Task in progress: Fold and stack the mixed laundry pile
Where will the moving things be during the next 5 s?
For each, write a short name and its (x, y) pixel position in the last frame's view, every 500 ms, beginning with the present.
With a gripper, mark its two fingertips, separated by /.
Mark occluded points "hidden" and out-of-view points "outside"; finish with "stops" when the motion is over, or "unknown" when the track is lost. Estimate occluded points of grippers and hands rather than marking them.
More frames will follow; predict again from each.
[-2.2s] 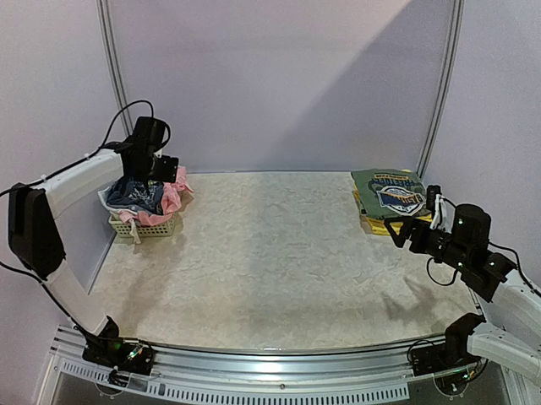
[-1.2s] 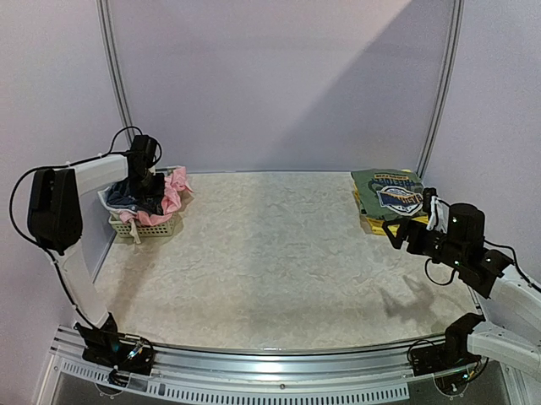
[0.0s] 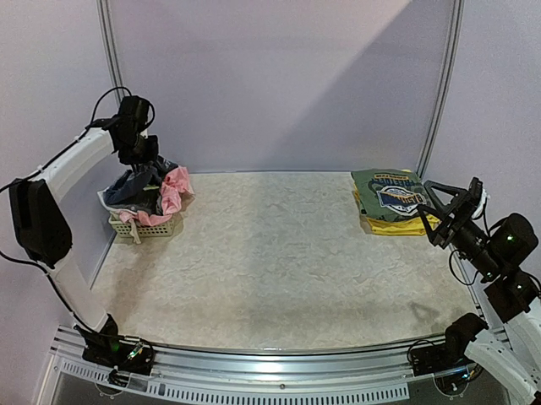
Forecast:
navy blue tank top: (140, 180) (181, 164) (248, 201) (255, 253) (254, 260) (254, 260) (254, 260) (251, 259) (252, 258) (265, 262) (265, 262)
robot's left gripper: (147, 157)/(147, 157) (177, 125)/(177, 125) (230, 139)/(231, 140) (232, 192)/(262, 208) (237, 222)/(259, 240) (228, 275)/(246, 294) (242, 290)/(248, 296) (224, 282)/(224, 282) (182, 266)/(189, 268) (184, 269)/(209, 283) (205, 294)/(221, 309)
robot's right gripper: (425, 183)/(418, 207) (425, 184)/(419, 209) (423, 193)/(426, 218) (389, 212)/(409, 229) (335, 236)/(358, 235) (297, 263)/(316, 253) (284, 276)/(297, 269) (294, 270)/(295, 270) (320, 232)/(320, 232) (312, 232)/(330, 226) (315, 246)/(337, 239)

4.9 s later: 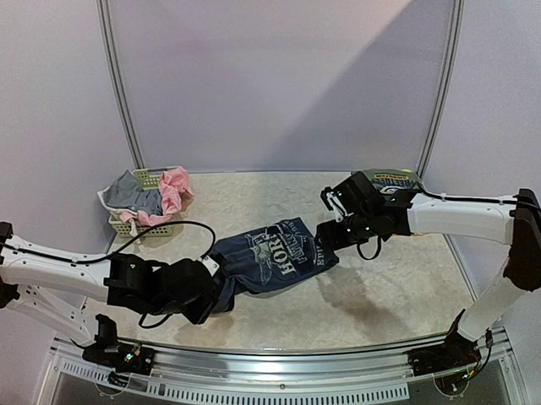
navy blue tank top: (265, 262) (265, 262) (265, 262) (265, 262) (264, 261) (264, 263) (269, 270) (273, 278) stops
robot's left gripper: (200, 289)/(217, 304) (236, 298)/(247, 310) (247, 286)/(260, 299) (252, 278)/(252, 278) (250, 270)/(250, 270) (239, 241)/(239, 241) (217, 214)/(217, 214) (223, 237)/(223, 237) (212, 224)/(233, 234) (232, 255)/(244, 261) (239, 264)/(252, 269)
robot's right gripper: (316, 242)/(338, 235) (313, 270)/(333, 262) (322, 272)/(344, 266) (330, 265)/(347, 262) (332, 259)/(337, 258) (331, 244)/(331, 244) (346, 235)/(346, 234) (333, 241)/(337, 240) (339, 233)/(357, 228) (345, 237)/(363, 232) (345, 240)/(363, 235)

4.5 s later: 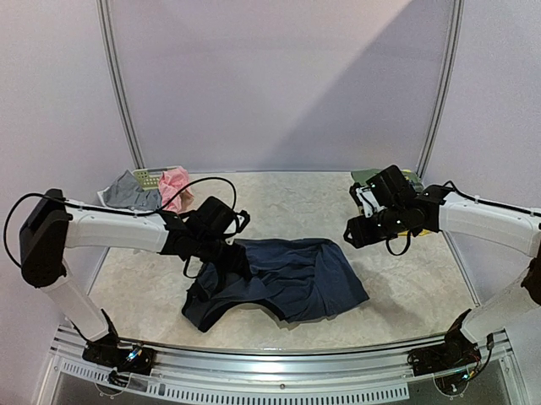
robot's left gripper: (233, 255)/(245, 261) (239, 264)/(252, 269) (248, 266)/(253, 268) (248, 247)/(248, 247) (242, 232)/(242, 232) (238, 220)/(238, 220) (238, 222)/(238, 222) stops
robot's right gripper: (345, 237)/(363, 232) (345, 240)/(363, 235) (344, 240)/(361, 235) (338, 245)/(355, 239) (321, 280)/(335, 270) (324, 315)/(336, 304) (328, 317)/(338, 308) (326, 317)/(334, 311) (328, 308)/(332, 305) (334, 302)/(334, 302) (324, 315)/(332, 308)

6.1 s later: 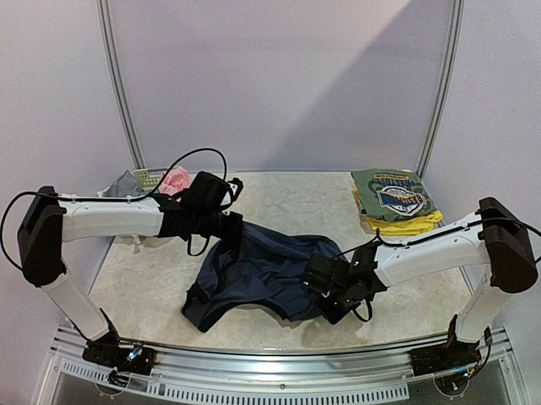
navy blue tank top: (271, 275) (269, 257) (267, 239) (265, 222) (270, 216) (274, 210) (264, 260) (263, 258) (263, 258) (268, 258) (275, 259)
robot's left gripper: (237, 224)/(237, 224) (231, 218)/(231, 218) (194, 186)/(194, 186) (141, 154)/(141, 154) (113, 97)/(113, 97) (144, 87)/(144, 87) (205, 189)/(220, 187) (200, 175)/(225, 172) (212, 217)/(234, 221) (231, 240)/(251, 246) (254, 243)/(273, 248)
robot's right gripper: (331, 308)/(332, 307) (346, 264)/(346, 264) (378, 199)/(378, 199) (402, 167)/(402, 167) (416, 113)/(417, 113) (406, 94)/(407, 94) (329, 179)/(349, 175) (326, 188)/(351, 184) (306, 253)/(326, 245) (319, 280)/(339, 273) (328, 273)/(349, 269)

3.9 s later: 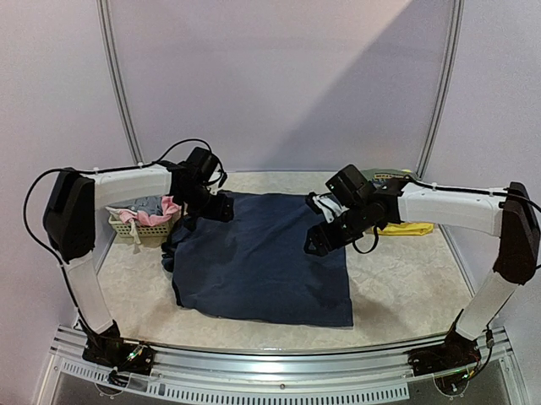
navy blue tank top: (263, 258) (267, 258) (271, 258) (300, 264) (311, 267) (311, 267) (311, 267) (309, 265) (305, 264) (300, 262) (298, 262)
robot's left gripper: (209, 214)/(232, 217) (227, 238)/(248, 244) (249, 242)/(269, 247) (284, 249)/(303, 254) (270, 224)/(295, 234) (228, 225)/(247, 237) (233, 241)/(244, 249) (230, 234)/(231, 234) (197, 201)/(197, 201) (186, 203)/(202, 210) (175, 224)/(197, 232)
robot's right gripper: (306, 250)/(327, 241) (317, 278)/(337, 271) (325, 274)/(345, 269) (359, 280)/(383, 276) (369, 275)/(394, 271) (345, 256)/(368, 252) (335, 272)/(357, 268) (339, 285)/(361, 282) (336, 279)/(358, 276) (334, 279)/(357, 276) (329, 278)/(351, 274)

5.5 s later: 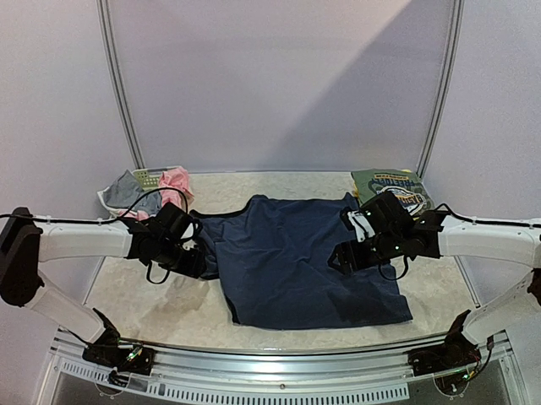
navy blue tank top: (298, 262) (298, 262) (292, 262) (286, 264) stops
robot's left gripper: (189, 265)/(206, 270) (202, 267)/(202, 267) (172, 261)/(172, 261) (142, 273)/(160, 274) (179, 244)/(194, 246) (201, 232)/(214, 235) (195, 226)/(208, 228) (200, 207)/(220, 214) (222, 262)/(235, 277) (220, 313)/(228, 328) (223, 325)/(229, 338)
robot's right gripper: (329, 264)/(351, 258) (332, 265)/(355, 260) (336, 262)/(361, 257) (335, 262)/(360, 257) (333, 261)/(358, 256) (341, 268)/(366, 265) (351, 269)/(376, 265) (360, 254)/(387, 249) (359, 282)/(387, 269) (367, 291)/(397, 278) (364, 297)/(395, 288)

